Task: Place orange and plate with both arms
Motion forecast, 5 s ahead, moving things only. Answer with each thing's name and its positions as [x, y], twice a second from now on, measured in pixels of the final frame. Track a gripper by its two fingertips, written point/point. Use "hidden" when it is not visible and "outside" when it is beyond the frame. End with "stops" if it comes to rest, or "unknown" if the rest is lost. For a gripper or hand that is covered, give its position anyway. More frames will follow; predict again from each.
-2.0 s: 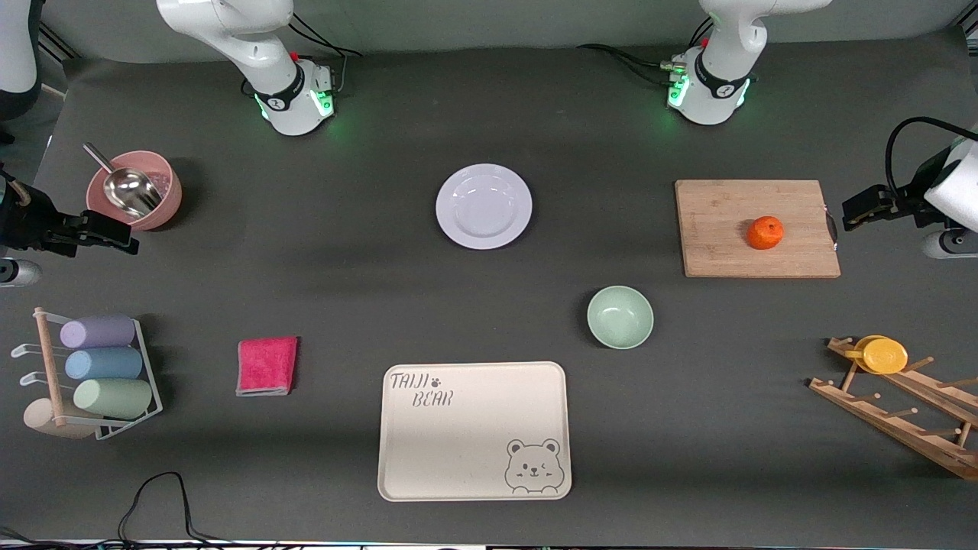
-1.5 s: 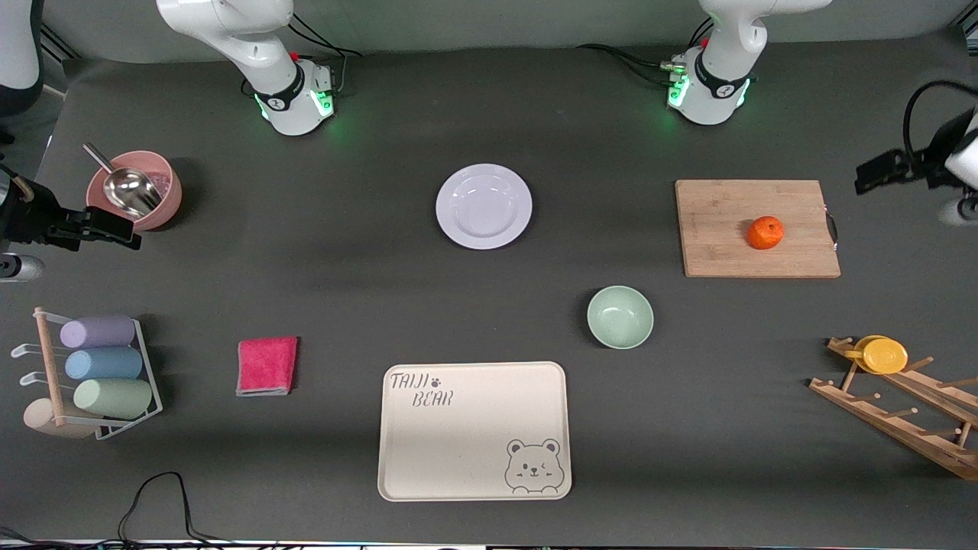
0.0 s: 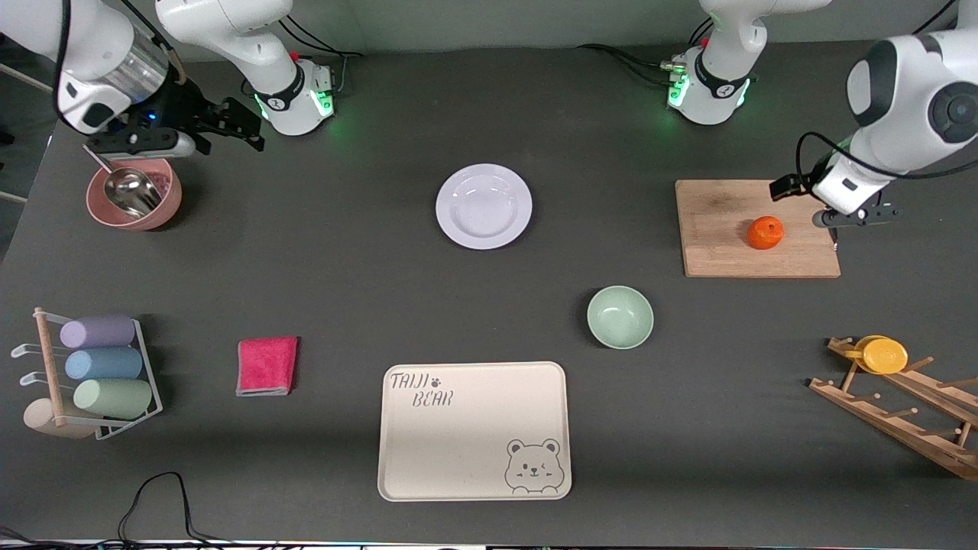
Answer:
orange: [766, 232] [766, 232] [766, 232] [764, 235] [780, 238] [848, 212] [847, 218] hidden hidden hidden hidden
robot's left gripper: [775, 197]/[821, 193] [762, 222]/[803, 217] [747, 229]/[786, 225] [751, 230]/[779, 227] [759, 234]/[788, 231] [829, 203]/[869, 199] [847, 201]/[892, 198] [679, 242]/[717, 232] [547, 229]/[581, 219] [487, 227]/[514, 219] [473, 217]/[498, 209]
robot's right gripper: [210, 150]/[260, 147] [283, 172]/[319, 159] [341, 192]/[362, 175] [374, 210]/[386, 192] [393, 203]/[400, 186] [395, 202]/[401, 186] [399, 200]/[403, 190] stops

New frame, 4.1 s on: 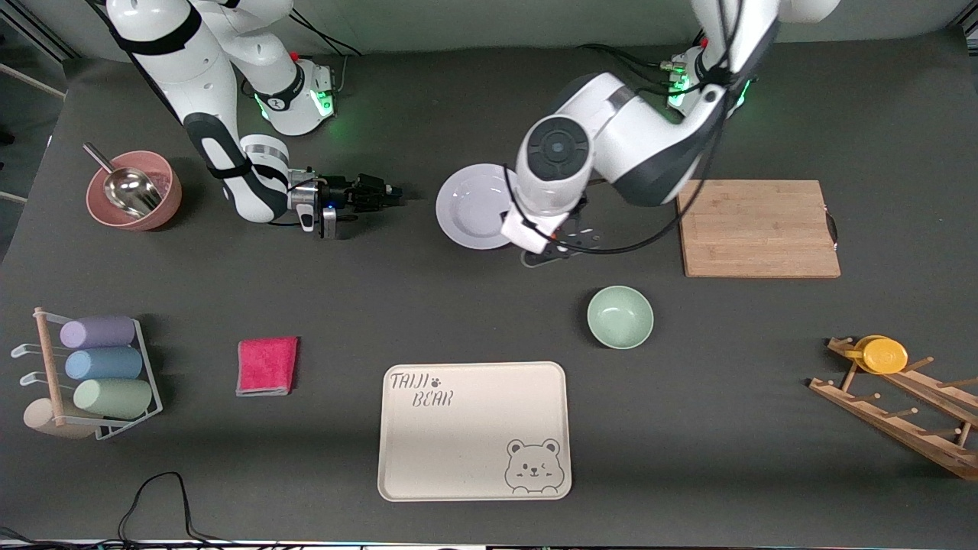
orange: hidden hidden hidden hidden hidden hidden [488, 218] [484, 222] [479, 227] [476, 262] [475, 334]
pale lavender plate: [483, 206] [483, 206] [483, 206] [483, 206] [483, 206] [483, 206] [482, 207] [477, 212] [472, 216] [469, 251] [468, 322]
robot's left gripper: [524, 227]/[556, 217] [481, 223]/[508, 214] [473, 216]/[498, 208] [469, 218]/[503, 204] [514, 242]/[554, 227] [653, 264]/[703, 251] [774, 250]/[830, 244] [834, 239]/[895, 236] [811, 243]/[869, 242] [803, 243]/[860, 242] [804, 245]/[860, 244]
robot's right gripper: [399, 200]/[402, 192] [400, 202]/[402, 193] [400, 202]/[402, 194] [401, 206]/[403, 198] [413, 206]/[416, 199] [434, 209]/[437, 201] [444, 211]/[447, 203] [447, 210]/[447, 209] [436, 222]/[436, 221] [427, 235]/[427, 234] [426, 326]/[426, 326]

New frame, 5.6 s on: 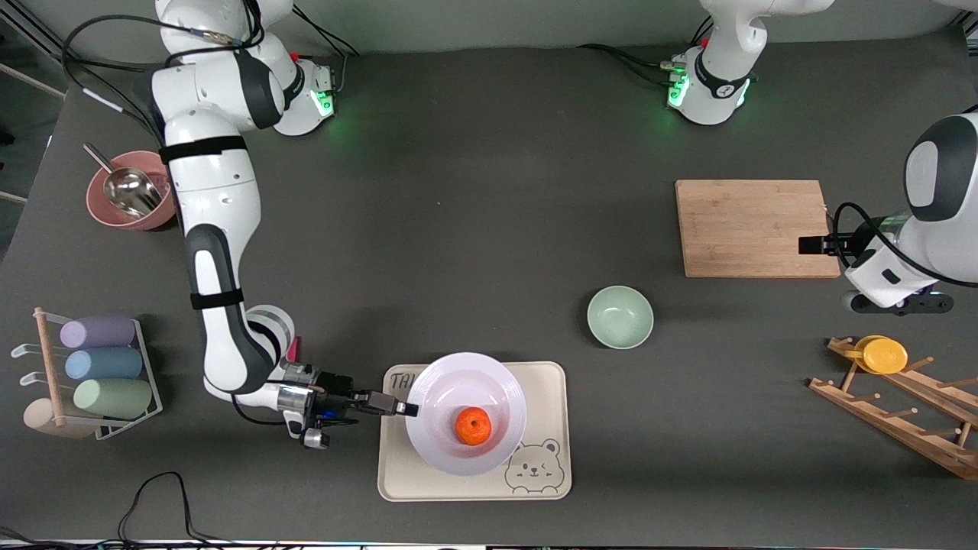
robot's left gripper: [806, 245]/[861, 244] [806, 245]/[862, 244] [807, 245]/[862, 244] [806, 245]/[862, 244] [806, 245]/[862, 244] [806, 245]/[861, 244] [806, 246]/[861, 245] [813, 245]/[870, 244] [838, 210]/[898, 208] [858, 171]/[923, 168] unknown
robot's right gripper: [418, 412]/[418, 411] [421, 409]/[421, 409] [420, 408]/[421, 408] [419, 407]/[421, 406] [402, 403]/[409, 401] [319, 405]/[341, 395] [182, 351]/[225, 335] [109, 261]/[162, 255] [83, 245]/[139, 242] [85, 253]/[141, 251] unknown

